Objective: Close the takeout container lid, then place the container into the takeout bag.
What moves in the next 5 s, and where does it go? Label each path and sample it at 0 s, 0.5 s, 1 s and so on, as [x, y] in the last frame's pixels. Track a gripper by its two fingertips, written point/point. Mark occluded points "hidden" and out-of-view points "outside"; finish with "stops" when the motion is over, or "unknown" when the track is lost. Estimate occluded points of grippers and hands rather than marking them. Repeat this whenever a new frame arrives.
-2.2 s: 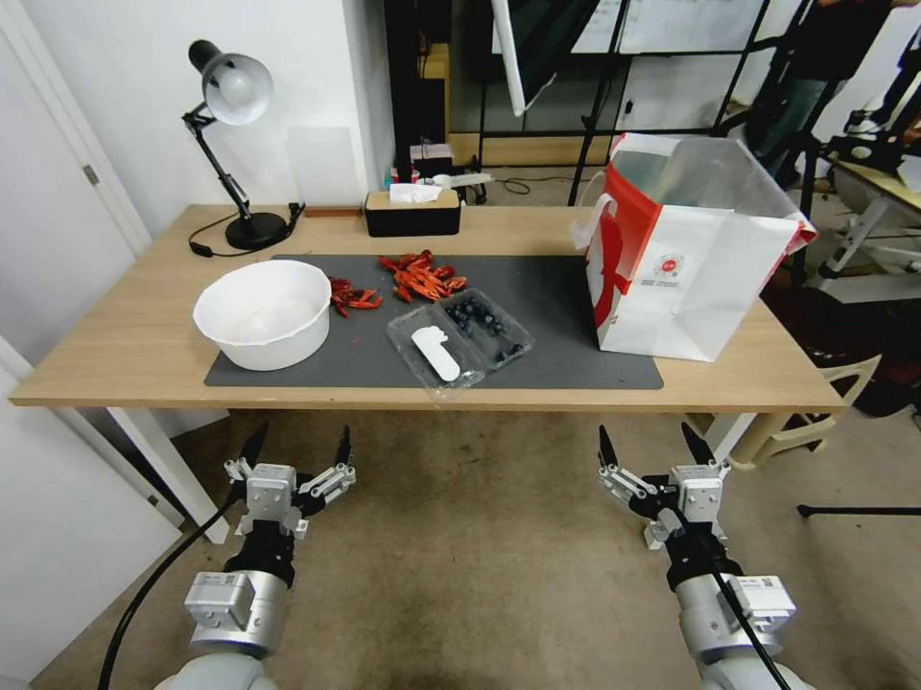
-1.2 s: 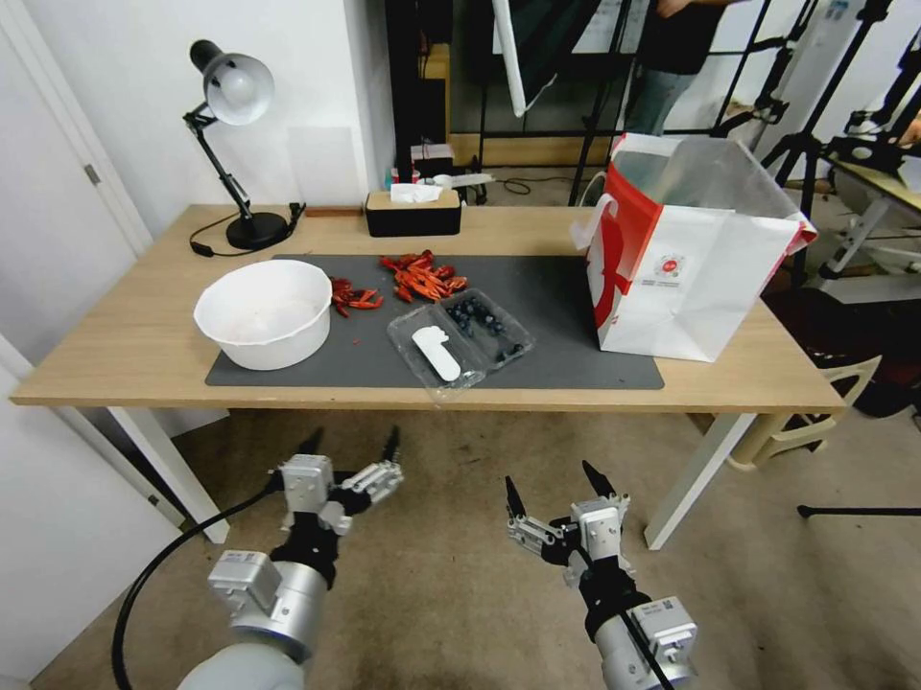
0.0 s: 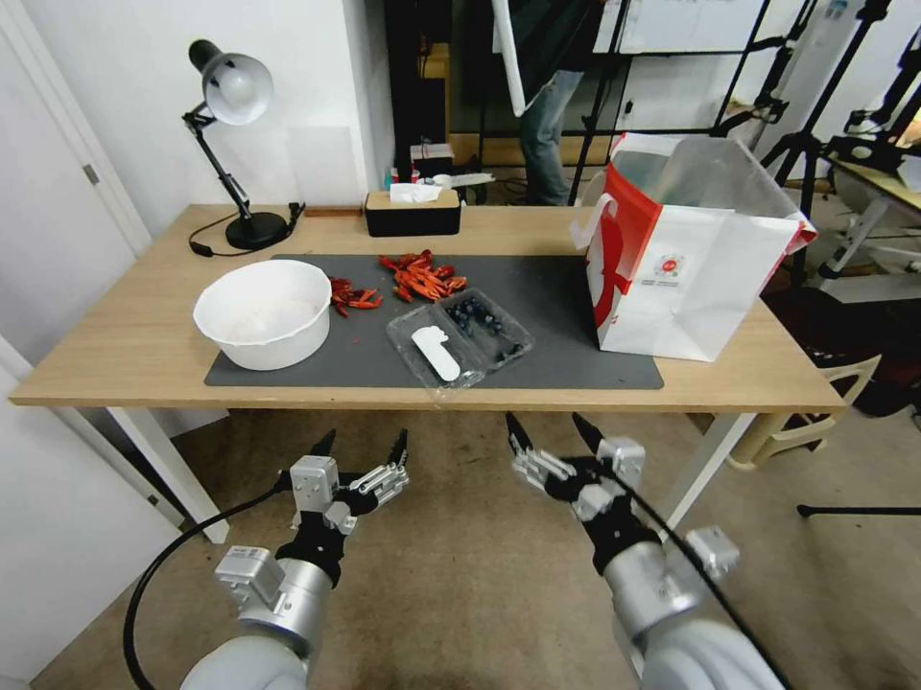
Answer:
clear plastic blueberry container: [460, 341] [460, 341] [460, 341] [460, 341] [460, 340] [459, 339] [452, 336] [439, 336] stops
robot's left gripper: [337, 431]/[405, 430] [318, 433]/[385, 429] [306, 435]/[372, 432] [300, 445]/[364, 439] [299, 446]/[363, 440] [294, 452]/[357, 444] [291, 454]/[354, 446] [287, 456]/[350, 447] stops
robot's right gripper: [571, 414]/[509, 414] [537, 386]/[490, 379] [521, 373]/[478, 365] [498, 374]/[455, 365] [484, 375]/[440, 368] [466, 369]/[422, 362] [448, 361]/[403, 354] [421, 360]/[373, 355] [405, 360]/[357, 356] [413, 382]/[362, 381] [511, 371]/[455, 377]

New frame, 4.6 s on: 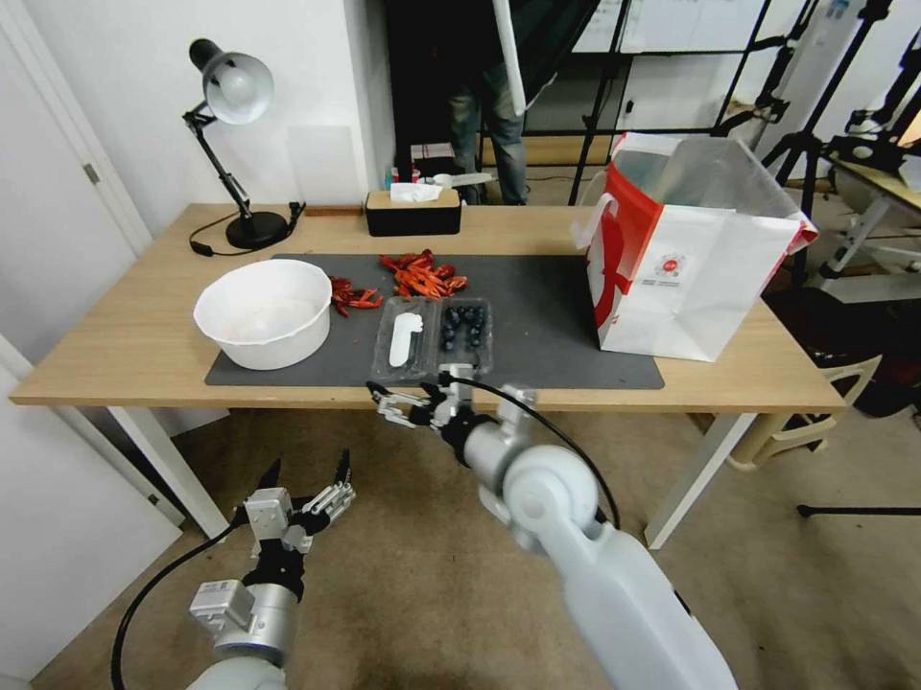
robot's left gripper: [282, 460]/[346, 450] [288, 458]/[352, 449] [302, 450]/[364, 442] [350, 422]/[390, 394] [411, 393]/[437, 351] [432, 386]/[458, 346] [432, 382]/[458, 343] [425, 380]/[451, 342] [424, 378]/[450, 339] [419, 372]/[443, 333] [423, 363]/[452, 328]
robot's right gripper: [419, 385]/[368, 385] [541, 370]/[482, 379] [595, 435]/[528, 442] [579, 440]/[512, 449] [568, 443]/[503, 457] [577, 455]/[511, 468] [578, 460]/[512, 471] [577, 462]/[511, 471] [578, 464]/[512, 473] [577, 468]/[511, 478] [577, 470]/[509, 481]

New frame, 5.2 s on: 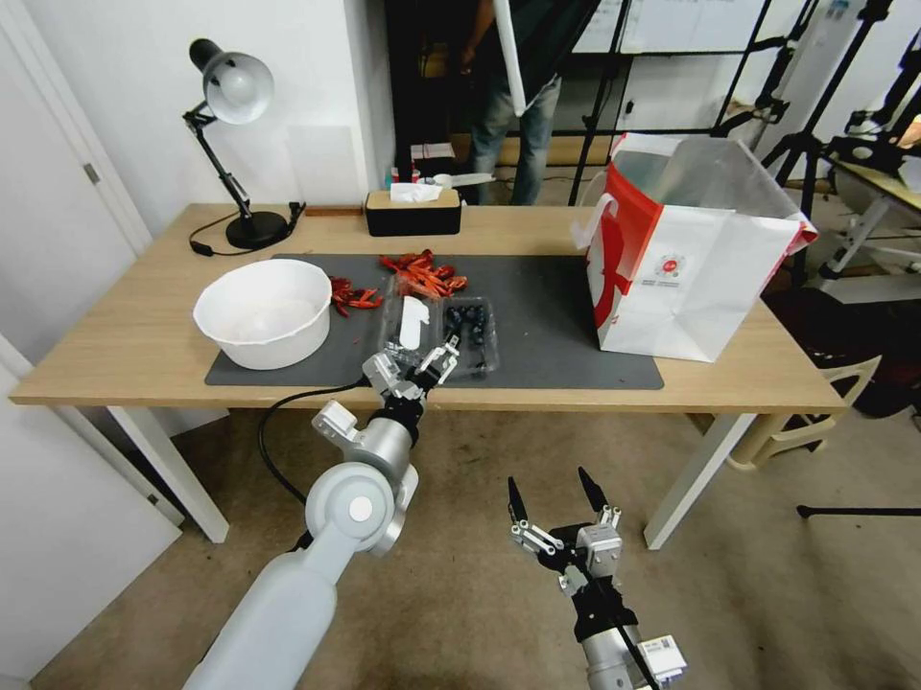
clear plastic blueberry container: [442, 331] [453, 328] [462, 328] [470, 326] [472, 327] stops
robot's left gripper: [427, 357]/[461, 327] [420, 332]/[464, 321] [428, 312]/[473, 303] [468, 310]/[510, 297] [488, 324]/[527, 309] [495, 336]/[515, 329] [498, 338]/[498, 338] [492, 346]/[492, 346] [487, 348]/[487, 348] stops
robot's right gripper: [576, 471]/[509, 482] [566, 475]/[501, 488] [592, 463]/[526, 476] [610, 459]/[544, 471] [611, 458]/[546, 472] [607, 453]/[545, 469] [633, 387]/[575, 405] [669, 325]/[622, 321] [614, 309]/[576, 297] [562, 316]/[525, 302] [536, 315]/[495, 303]

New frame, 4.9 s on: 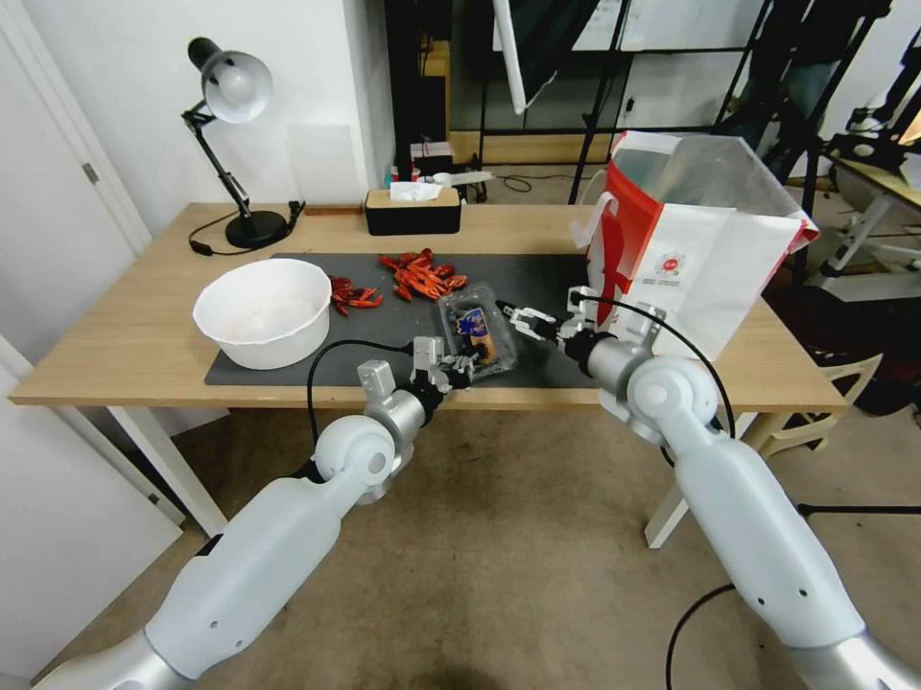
clear plastic blueberry container: [476, 332] [476, 331] [475, 331] [474, 333] [479, 328] [491, 291] [544, 214] [661, 76] [728, 108] hidden hidden
robot's left gripper: [483, 346]/[483, 346] [479, 344]/[479, 344] [477, 342]/[477, 342] [476, 338]/[476, 338] [436, 316]/[436, 316] [354, 362]/[378, 368] [300, 393]/[357, 400] [294, 407]/[354, 412] [304, 413]/[363, 418] [311, 413]/[370, 419] [310, 407]/[369, 413]
robot's right gripper: [538, 315]/[498, 303] [523, 324]/[481, 313] [509, 333]/[472, 320] [494, 335]/[483, 330] [489, 326]/[489, 326] [497, 296]/[497, 296] [533, 197]/[533, 197] [664, 76]/[664, 76] [801, 93]/[801, 93] [758, 164]/[746, 156] [757, 181]/[720, 156]

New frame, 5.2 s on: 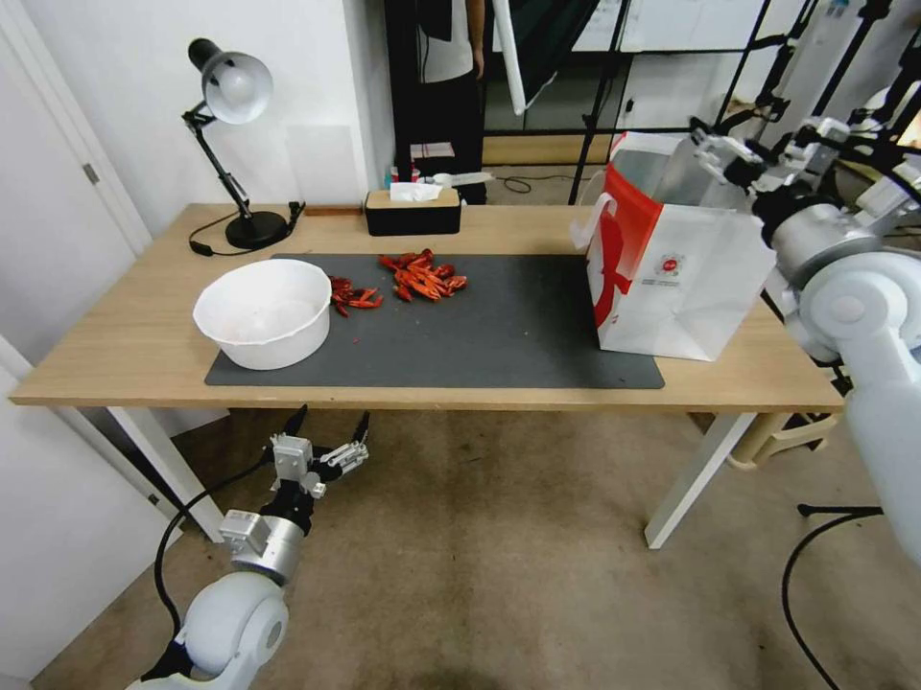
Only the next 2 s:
robot's left gripper: [309, 406]/[368, 412] [300, 405]/[359, 410] [296, 412]/[356, 417] stops
robot's right gripper: [763, 168]/[714, 139] [675, 220]/[609, 231] [693, 356]/[627, 362] [667, 417]/[603, 420] [666, 417]/[603, 420]

